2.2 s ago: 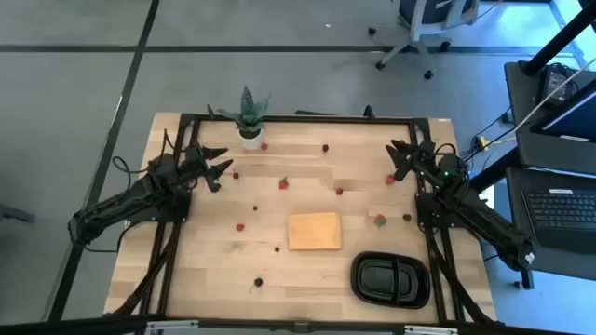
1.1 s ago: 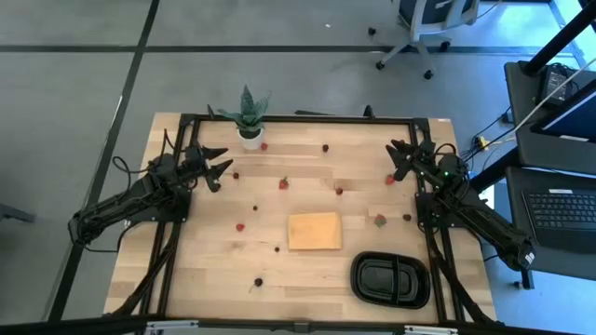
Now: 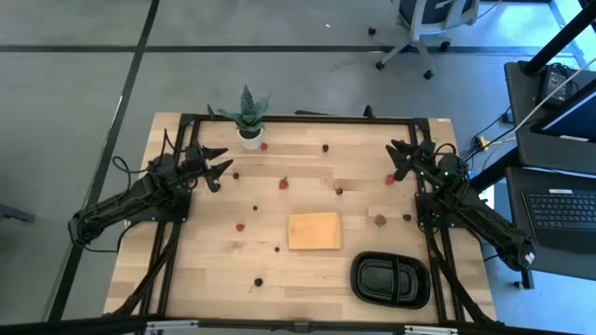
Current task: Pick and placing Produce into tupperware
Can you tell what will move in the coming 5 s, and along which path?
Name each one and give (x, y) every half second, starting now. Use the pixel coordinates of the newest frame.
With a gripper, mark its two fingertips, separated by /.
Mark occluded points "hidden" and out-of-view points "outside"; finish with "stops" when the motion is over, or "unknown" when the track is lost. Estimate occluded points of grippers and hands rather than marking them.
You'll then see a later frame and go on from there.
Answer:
robot's right gripper: (386, 146)/(391, 141) (386, 146)/(391, 141) (386, 146)/(391, 141) (386, 146)/(391, 141) (386, 146)/(391, 141) (387, 145)/(392, 140) (387, 145)/(392, 140) (389, 148)/(393, 140) (396, 155)/(397, 144) (397, 155)/(398, 142) (385, 158)/(386, 140)

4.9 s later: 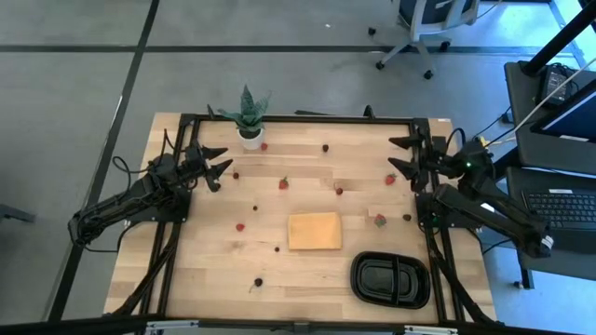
robot's right gripper: (388, 158)/(388, 140) (373, 165)/(377, 149) (386, 190)/(397, 179) (391, 201)/(402, 189) (394, 211)/(404, 198) (403, 216)/(408, 200) (409, 220)/(410, 204) (408, 224)/(408, 208) (409, 225)/(409, 211) (409, 221)/(409, 214) (411, 218)/(411, 212)

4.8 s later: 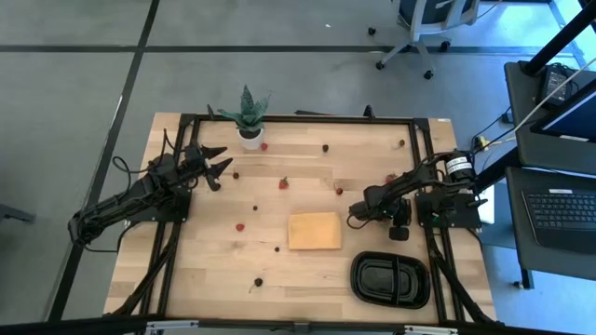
robot's right gripper: (410, 219)/(410, 214) (403, 219)/(403, 213) (393, 240)/(395, 234) (406, 271)/(409, 265) (407, 277)/(409, 270) (409, 288)/(410, 281) (409, 289)/(411, 283) (409, 289)/(412, 281) (409, 288)/(412, 281) (410, 288)/(412, 280) (412, 285)/(416, 273)

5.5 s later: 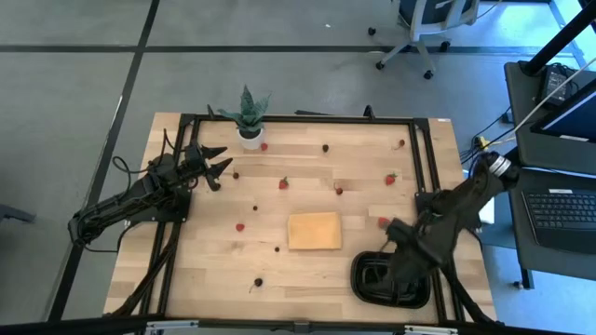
red strawberry with large leaves: (384, 223) hidden hidden hidden hidden hidden hidden (372, 272) hidden hidden hidden
robot's right gripper: (406, 244)/(414, 234) (393, 227)/(399, 217) (386, 230)/(391, 220) (386, 230)/(390, 223) (388, 227)/(388, 227) (391, 224)/(391, 224) (379, 235)/(379, 235) (378, 269)/(378, 269) (382, 274)/(382, 274) stops

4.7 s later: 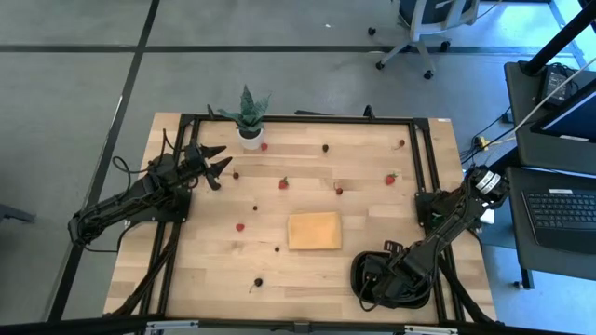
robot's left gripper: (227, 147)/(232, 157) (227, 147)/(232, 157) (227, 147)/(232, 157) (227, 147)/(232, 157) (227, 147)/(232, 157) (227, 147)/(232, 157) (226, 147)/(232, 157) (223, 142)/(229, 151) (218, 137)/(226, 145) stops
robot's right gripper: (380, 277)/(380, 274) (380, 277)/(381, 273) (385, 275)/(387, 264) (388, 232)/(394, 222) (382, 196)/(390, 189) (377, 175)/(386, 168) (380, 177)/(388, 172) (390, 179)/(399, 175) (386, 177)/(394, 172) (385, 178)/(395, 172) (381, 177)/(395, 171)

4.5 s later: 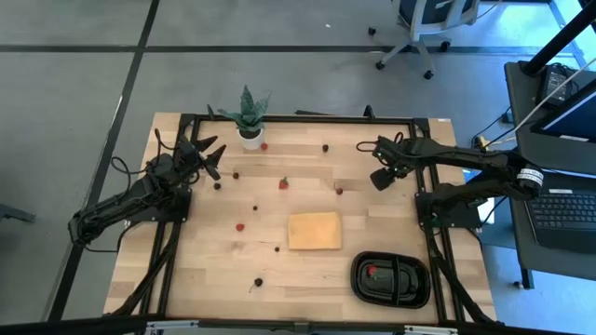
robot's right gripper: (385, 178)/(396, 172) (381, 177)/(395, 172) (379, 182)/(393, 177) (383, 180)/(393, 177) (386, 181)/(393, 178) (382, 180)/(387, 178) (376, 181)/(380, 179) (369, 205)/(372, 203) (366, 249)/(368, 245) (366, 273)/(367, 268) (367, 277)/(368, 270)

